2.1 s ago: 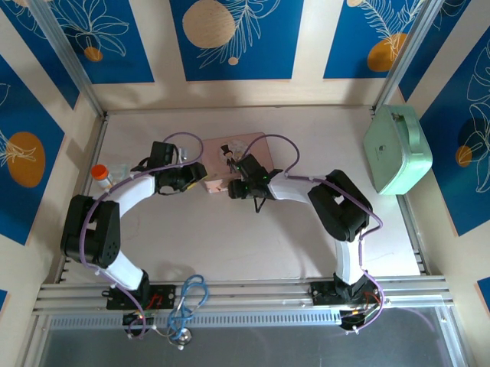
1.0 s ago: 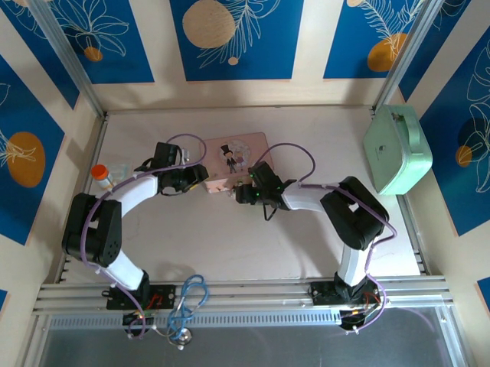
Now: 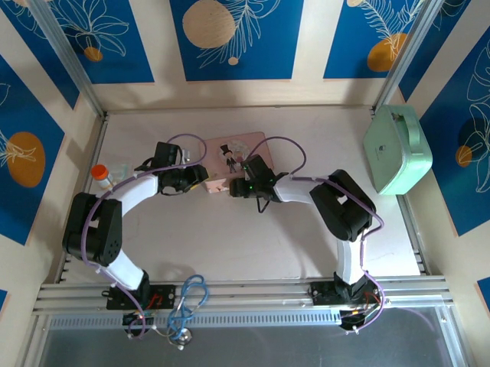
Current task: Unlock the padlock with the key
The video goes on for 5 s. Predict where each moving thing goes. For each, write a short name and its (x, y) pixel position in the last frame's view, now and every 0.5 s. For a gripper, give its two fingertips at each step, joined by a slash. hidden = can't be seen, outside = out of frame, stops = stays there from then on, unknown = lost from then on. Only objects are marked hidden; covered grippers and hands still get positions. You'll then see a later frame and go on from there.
robot's left gripper: (200, 183)/(208, 178) (200, 182)/(208, 178) (200, 182)/(208, 178) (201, 182)/(208, 178) (202, 182)/(209, 178) (202, 182)/(209, 178) (202, 182)/(209, 178) (199, 186)/(208, 181) (213, 177)/(227, 172) (209, 183)/(222, 176) (201, 190)/(218, 181)
robot's right gripper: (234, 189)/(246, 189) (235, 187)/(241, 187) (237, 190)/(243, 190) (239, 192)/(244, 194) (243, 192)/(248, 193) (243, 191)/(247, 192) (244, 189)/(248, 190) (251, 188)/(254, 189) (246, 192)/(249, 193) (244, 195)/(246, 195) (243, 197)/(244, 197)

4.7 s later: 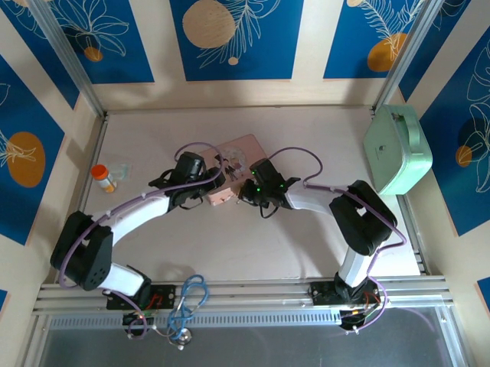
small silver keys on a ring: (240, 200) (240, 201) (241, 200) (248, 200) (245, 196) (245, 196) (245, 196) hidden (243, 191) (244, 191) hidden
robot's left gripper: (205, 186)/(220, 178) (196, 198)/(212, 189) (200, 202)/(215, 191) (206, 199)/(217, 191) (208, 198)/(217, 190) (209, 196)/(217, 189) (211, 194)/(219, 188) (210, 190)/(218, 184) (206, 191)/(219, 184) (204, 190)/(223, 183) (200, 186)/(215, 178)
robot's right gripper: (243, 195)/(244, 196) (243, 198)/(244, 198) (244, 197)/(245, 197) (253, 195)/(254, 195) (266, 184)/(274, 188) (258, 189)/(263, 189) (254, 196)/(256, 196) (244, 186)/(250, 186) (258, 179)/(268, 180) (271, 143)/(282, 146) (272, 165)/(275, 165)

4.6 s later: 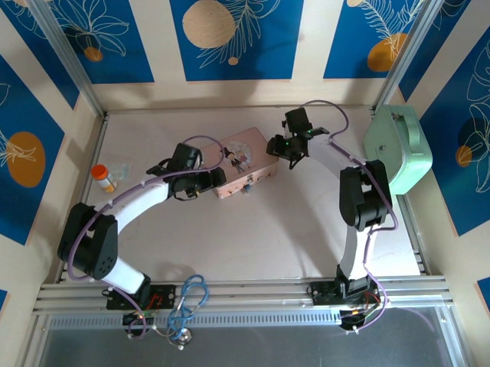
small blue padlock: (247, 187) hidden hidden hidden hidden hidden hidden hidden (312, 158) stops
small silver keys on a ring: (244, 191) hidden hidden hidden hidden hidden hidden hidden (309, 152) stops
robot's left gripper: (204, 188)/(222, 180) (200, 185)/(214, 177) (201, 183)/(213, 176) (202, 181)/(213, 175) (203, 180)/(212, 175) (203, 179)/(212, 174) (204, 178)/(212, 173) (203, 177)/(212, 173) (197, 169)/(211, 163) (184, 173)/(199, 168) (184, 190)/(199, 186)
robot's right gripper: (271, 151)/(281, 153) (272, 168)/(275, 169) (246, 186)/(264, 182) (231, 200)/(245, 193) (232, 197)/(245, 192) (238, 194)/(244, 193) (251, 184)/(256, 184) (264, 189)/(267, 189) (263, 211)/(266, 211) (302, 156)/(315, 162) (308, 154)/(318, 158)

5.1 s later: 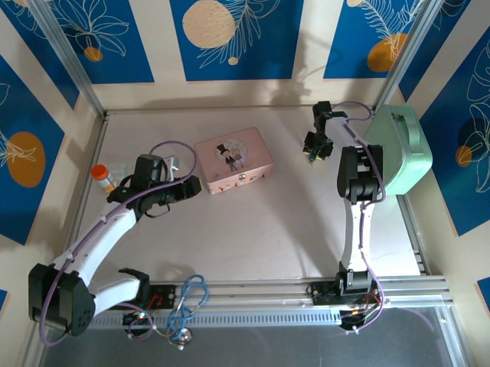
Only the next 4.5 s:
small blue padlock: (312, 158) (296, 179) (279, 200) (264, 216) (249, 225) stops
small silver keys on a ring: (309, 152) hidden hidden hidden (242, 219) stops
robot's left gripper: (185, 191)/(199, 186) (186, 189)/(200, 185) (186, 188)/(200, 183) (188, 185)/(202, 179) (182, 185)/(198, 179) (137, 168)/(166, 164) (136, 179)/(163, 177) (145, 174)/(171, 175) stops
robot's right gripper: (309, 154)/(318, 157) (312, 158)/(317, 159) (303, 168)/(307, 169) (257, 228)/(261, 227) (246, 214)/(262, 214) (297, 169)/(321, 173) (317, 170)/(344, 174) (315, 167)/(340, 169) (312, 172)/(337, 173) (313, 172)/(337, 173)

